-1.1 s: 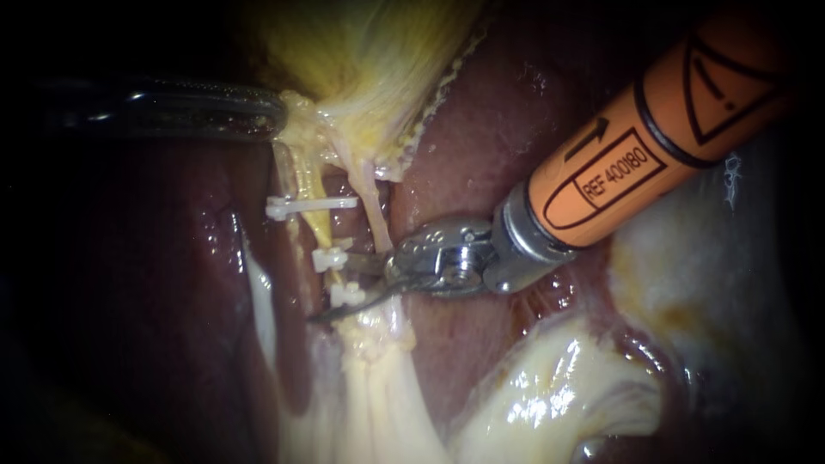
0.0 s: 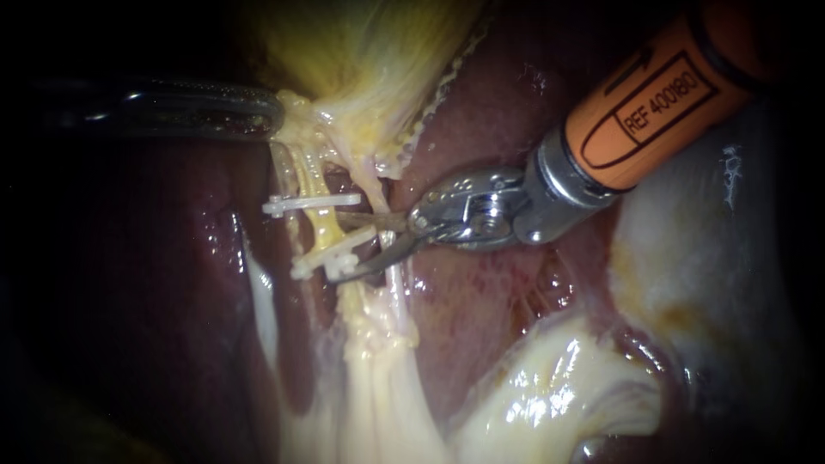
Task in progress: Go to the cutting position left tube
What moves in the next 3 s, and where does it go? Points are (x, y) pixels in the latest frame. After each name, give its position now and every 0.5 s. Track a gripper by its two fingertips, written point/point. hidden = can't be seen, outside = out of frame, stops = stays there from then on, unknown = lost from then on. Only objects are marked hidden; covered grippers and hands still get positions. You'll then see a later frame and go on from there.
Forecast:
white plastic clip: (311, 204) (307, 204) (302, 205) (299, 204) (296, 204) (290, 201) (281, 197)
white plastic clip: (333, 251) (330, 253) (327, 255) (323, 257) (318, 259) (310, 259) (300, 259)
white plastic clip: (343, 267) (341, 269) (340, 285) (336, 286) (332, 286) (327, 285) (321, 284)
yellow tube: (327, 236) (323, 236) (320, 237) (315, 238) (311, 238) (305, 238) (298, 238)
right gripper: (335, 217)/(327, 282) (333, 217)/(331, 275) (330, 218)/(330, 268) (308, 219)/(305, 264) (276, 218)/(270, 262) (247, 211)/(243, 256) (222, 202)/(219, 250)

